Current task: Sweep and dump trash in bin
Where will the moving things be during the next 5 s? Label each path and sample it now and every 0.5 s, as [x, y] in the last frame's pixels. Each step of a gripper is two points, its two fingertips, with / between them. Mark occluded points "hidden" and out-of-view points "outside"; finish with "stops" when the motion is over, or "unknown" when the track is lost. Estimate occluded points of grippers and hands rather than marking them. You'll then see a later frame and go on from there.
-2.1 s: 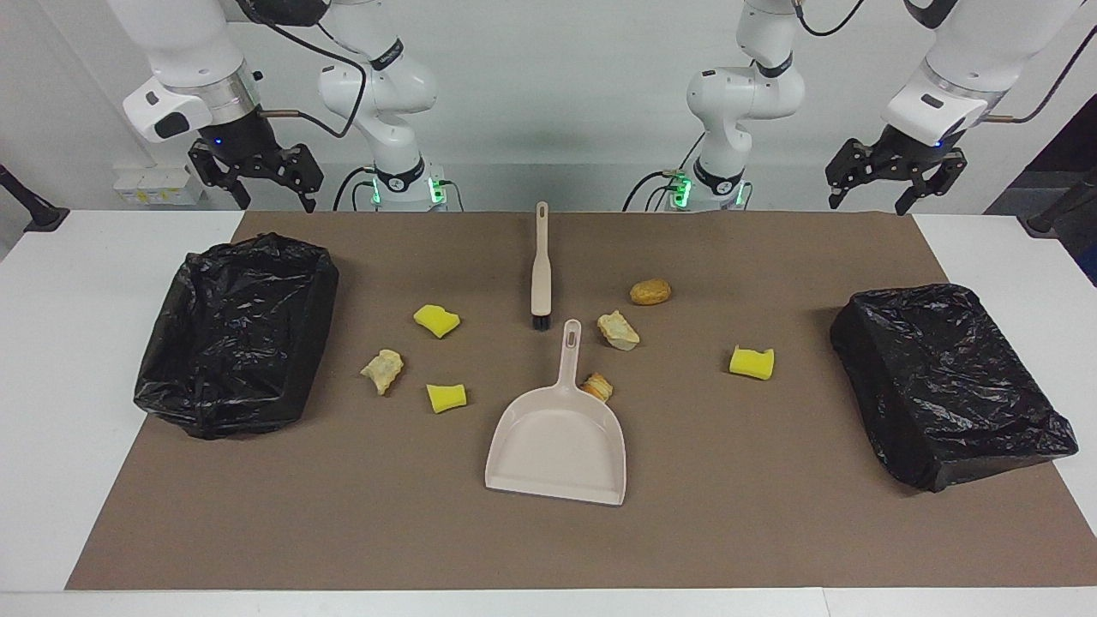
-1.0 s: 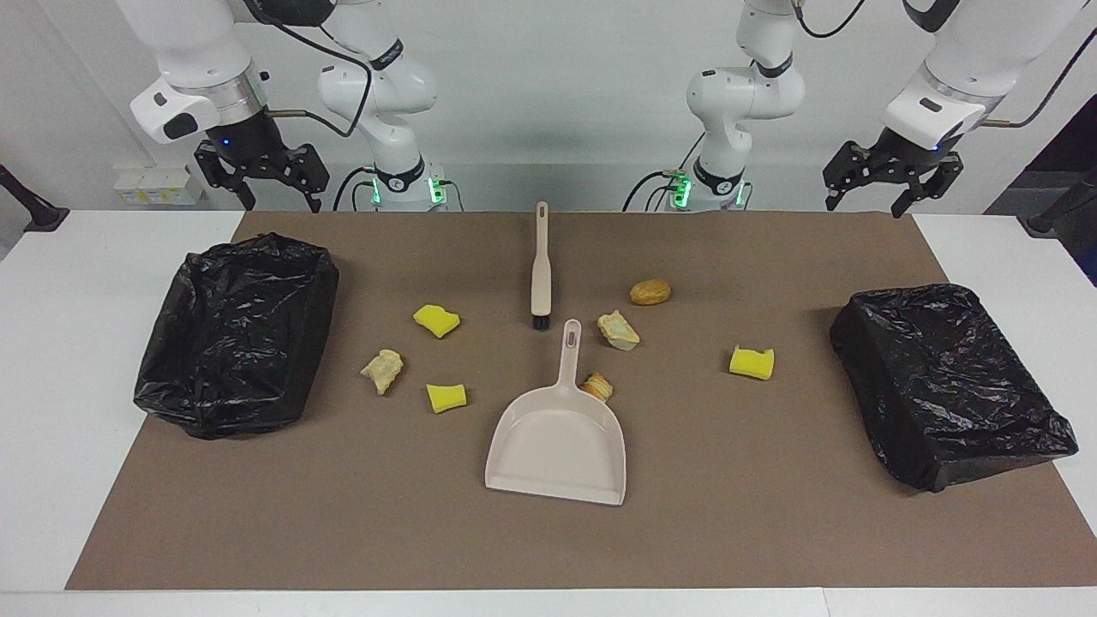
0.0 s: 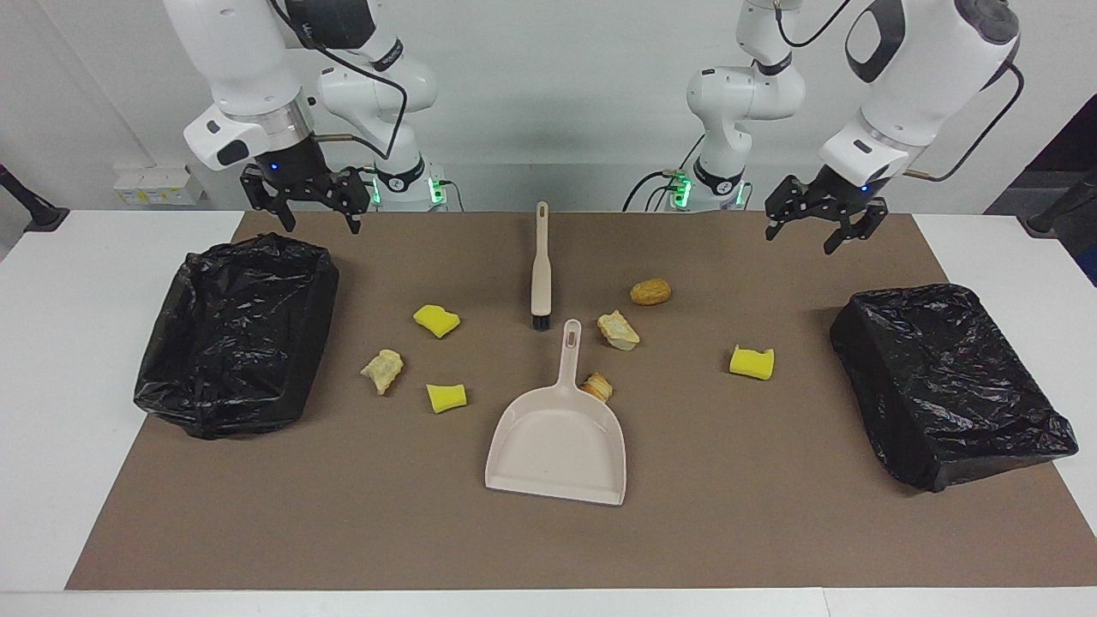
beige dustpan: [557, 432] [557, 432] [557, 432] [557, 432] [556, 432] [549, 434] [525, 416] [494, 381] [466, 361] [497, 362] [511, 365]
beige hand brush: [542, 267] [542, 267] [542, 267] hidden hidden hidden hidden [552, 274] [607, 279] [711, 316] [800, 335]
robot's left gripper: [772, 236]/[826, 249] [698, 241]/[745, 258] [620, 237]/[664, 252] [571, 230]/[611, 246] [543, 227]/[581, 243] [531, 231]/[566, 247] [532, 234]/[555, 244] [545, 240]/[555, 244] [603, 234]/[615, 236] [691, 272]/[704, 271] [776, 291]/[788, 288]
robot's right gripper: [294, 227]/[354, 229] [404, 303]/[460, 311] [503, 344]/[553, 352] [550, 351]/[598, 358] [550, 361]/[587, 367] [560, 364]/[575, 366] [523, 347]/[540, 346] [432, 301]/[449, 295] [378, 316]/[390, 303] [430, 354]/[434, 340] [441, 368]/[442, 354]

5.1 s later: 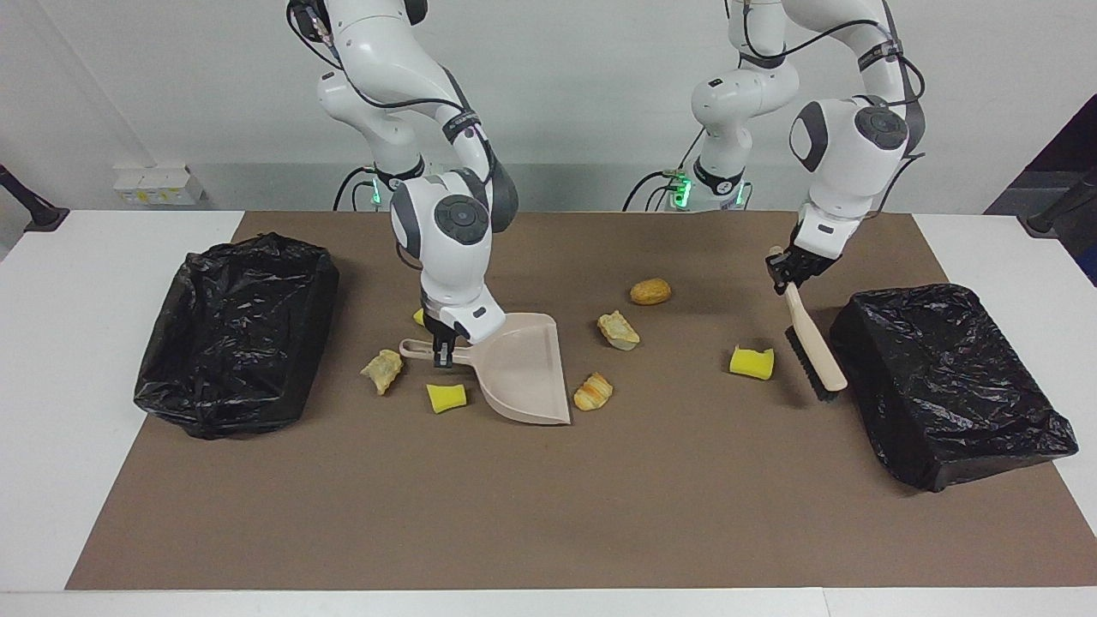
beige dustpan: [511, 365] [516, 362] [516, 362] [516, 362] [516, 362] [516, 362] [518, 360] [535, 349] stops
beige hand brush: [809, 336] [766, 348] [708, 351] [646, 361] [586, 349] [567, 330] [629, 308] [677, 273] [671, 270] [638, 299] [593, 328]
yellow sponge piece: [751, 362] [737, 367] [682, 372] [598, 370] [498, 340] [500, 348] [503, 347] [516, 339] stops
brown potato-like lump: [650, 291] [650, 291] [650, 291] [650, 291] [650, 291] [650, 291] [650, 291] [650, 291] [647, 292] [612, 306] [567, 318]
small golden croissant piece: [593, 392] [593, 392] [593, 392] [565, 386] [505, 370] [519, 370] [522, 369] [537, 359] [537, 355] stops
pale bread chunk: [617, 329] [617, 329] [617, 329] [617, 329] [617, 329] [617, 329] [617, 329] [617, 329] [617, 329] [608, 333] [565, 350]
robot's left gripper: [779, 292]/[791, 289] [742, 303]/[754, 301] [686, 306]/[697, 305] [638, 321]/[650, 321] [576, 304]/[587, 306] [561, 288]/[572, 290] [609, 262]/[620, 261] [637, 240]/[645, 233] [631, 243]/[639, 235] [611, 261]/[622, 257] [567, 284]/[578, 283]
robot's right gripper: [440, 367]/[441, 353] [447, 352]/[451, 339] [449, 352]/[452, 338] [449, 352]/[452, 338] [449, 351]/[452, 338] [448, 351]/[452, 337] [451, 350]/[454, 336] [466, 348]/[467, 335] stops

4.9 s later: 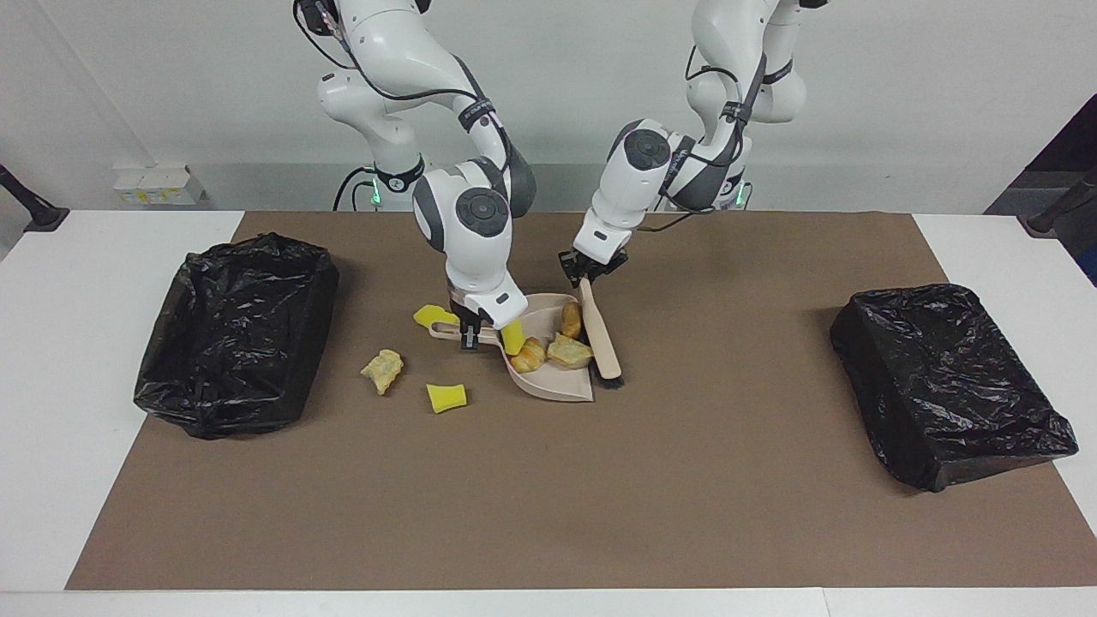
beige dustpan: [535, 346] [535, 346] [535, 348] [531, 344] [459, 313] [336, 300] [210, 290] [193, 297] [192, 276] [250, 252] [357, 332]
beige hand brush: [598, 329] [568, 321] [616, 338] [667, 349] [698, 347] [644, 311] [581, 272] [571, 264] stops
yellow sponge piece: [513, 336] [511, 343] [511, 344] [504, 335] [418, 304] [295, 288] [170, 275] [225, 328] [253, 348] [240, 348] [240, 348]
brown potato-like lump: [571, 319] [551, 315] [563, 318] [570, 315] [500, 282] [383, 272] [264, 267] [281, 283] [295, 290] stops
small golden croissant piece: [528, 355] [528, 346] [527, 349] [520, 344] [435, 313] [313, 298] [191, 286] [237, 310] [261, 323] stops
pale bread chunk: [569, 351] [546, 345] [552, 350] [552, 347] [472, 317] [351, 307] [228, 299] [266, 322] [288, 331] [288, 331] hidden
robot's left gripper: [575, 286]/[586, 284] [550, 275]/[561, 275] [598, 295]/[609, 294] [638, 302]/[650, 300] [678, 295]/[690, 293] [616, 263]/[629, 263] [561, 233]/[573, 232] [555, 230]/[566, 229] [563, 243]/[600, 238] [597, 255]/[640, 251] [684, 271]/[732, 271]
robot's right gripper: [468, 347]/[469, 333] [468, 347]/[469, 333] [468, 346]/[469, 333] [470, 338]/[473, 324] [380, 304]/[386, 289] [211, 269]/[220, 254] [97, 254]/[109, 240] [101, 274]/[109, 259] [73, 231]/[84, 216] [151, 186]/[171, 176] [321, 255]/[342, 250]

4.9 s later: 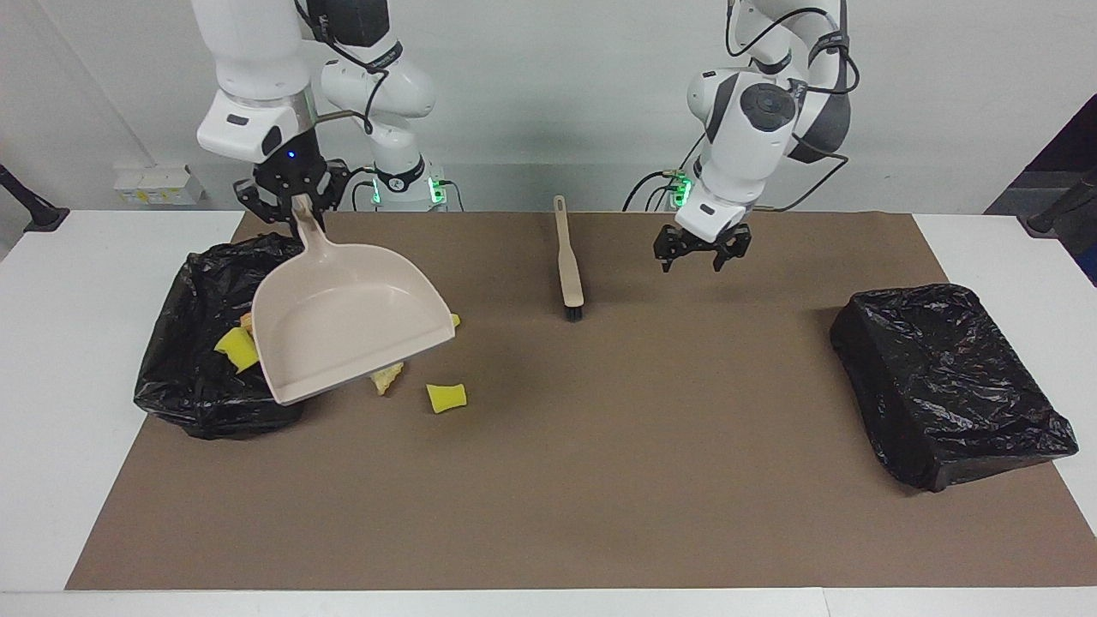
beige dustpan: [345, 312] [455, 372] [583, 411] [593, 418] stops
beige hand brush: [569, 260] hidden hidden hidden hidden hidden [569, 260] [569, 260] [569, 260] [565, 259] [535, 253]
robot's left gripper: [668, 270]/[715, 269] [720, 258]/[771, 259] [731, 256]/[782, 257] [748, 258]/[800, 259] [767, 250]/[820, 250] [791, 237]/[846, 237] [792, 231]/[849, 233] [804, 220]/[861, 221] [780, 227]/[838, 231] [709, 288]/[764, 294] [628, 335]/[679, 335]
robot's right gripper: [299, 237]/[320, 231] [458, 329]/[477, 327] [562, 339]/[578, 337] [570, 347]/[585, 345] [574, 352]/[591, 349] [563, 326]/[612, 324] [558, 249]/[603, 248] [545, 215]/[585, 213] [543, 221]/[572, 218] [557, 223]/[567, 222] [534, 204]/[546, 203]

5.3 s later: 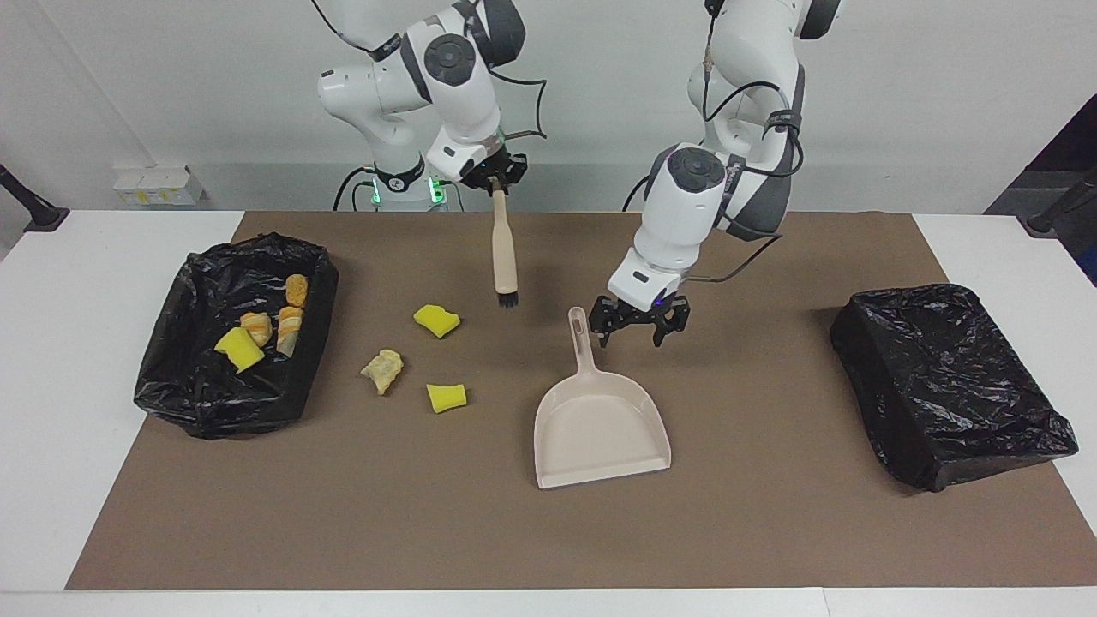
beige dustpan: [598, 416] [598, 416] [597, 418] [633, 426] [645, 431] [619, 413] [588, 371] [569, 339] stops
beige hand brush: [502, 247] [375, 310] [362, 357] [416, 361] [415, 322] [403, 296] [426, 305] [456, 318] [491, 313] [501, 311] [456, 346]
yellow sponge piece: [437, 319] [437, 319] [437, 319] [437, 319] [437, 319] [437, 319] [454, 320] [482, 322] [521, 318] [558, 316] [558, 321]
yellow sponge piece: [446, 398] [446, 398] [446, 398] [461, 394] [470, 392] [470, 392] [470, 392] [472, 394] stops
pale bread chunk: [382, 368] [382, 368] [395, 366] [435, 355] [448, 352] [444, 353] [460, 355] [487, 354] [521, 348] [555, 346] [558, 352]
robot's left gripper: [604, 344]/[653, 343] [560, 344]/[606, 343] [560, 346]/[585, 345] [612, 350]/[628, 349] [630, 349]/[647, 352] [659, 343]/[673, 353] [656, 323]/[664, 336] [636, 301]/[641, 314] [635, 306]/[640, 319] stops
robot's right gripper: [492, 194]/[504, 192] [355, 245]/[368, 244] [332, 310]/[345, 308] [407, 306]/[419, 303] [409, 262]/[422, 262] [401, 233]/[413, 235] [436, 257]/[447, 258] [457, 268]/[468, 267] [494, 264]/[505, 262] [496, 246]/[508, 243] [403, 304]/[415, 300]

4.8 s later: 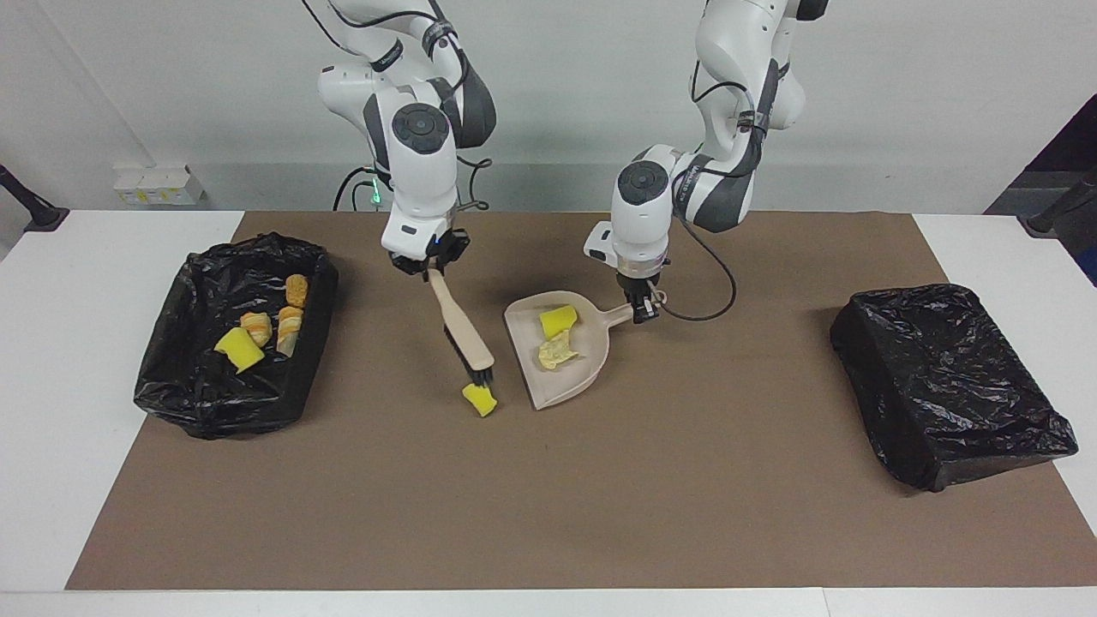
beige hand brush: [459, 326] [448, 387] [511, 358] [524, 314] [472, 276] [451, 290] [483, 315] [515, 310] [520, 305] [511, 301] [499, 289]
yellow sponge piece: [480, 396] [480, 393] hidden [545, 338] [521, 353] [518, 348] [521, 345] [540, 338] stops
pale bread chunk: [557, 351] [559, 353] [559, 353] [578, 339] [591, 346] stops
robot's left gripper: [632, 310]/[638, 322] [634, 311]/[640, 323] [634, 311]/[640, 323] [634, 311]/[641, 323] [644, 319]/[651, 331] stops
robot's right gripper: [431, 275]/[443, 271] [403, 341]/[415, 336] [475, 313]/[486, 307] [504, 264]/[516, 260] [457, 219]/[471, 217] [438, 233]/[450, 230] [461, 266]/[473, 262] [505, 261]/[516, 258] [504, 255]/[516, 252] [489, 250]/[501, 247] [481, 242]/[493, 239]

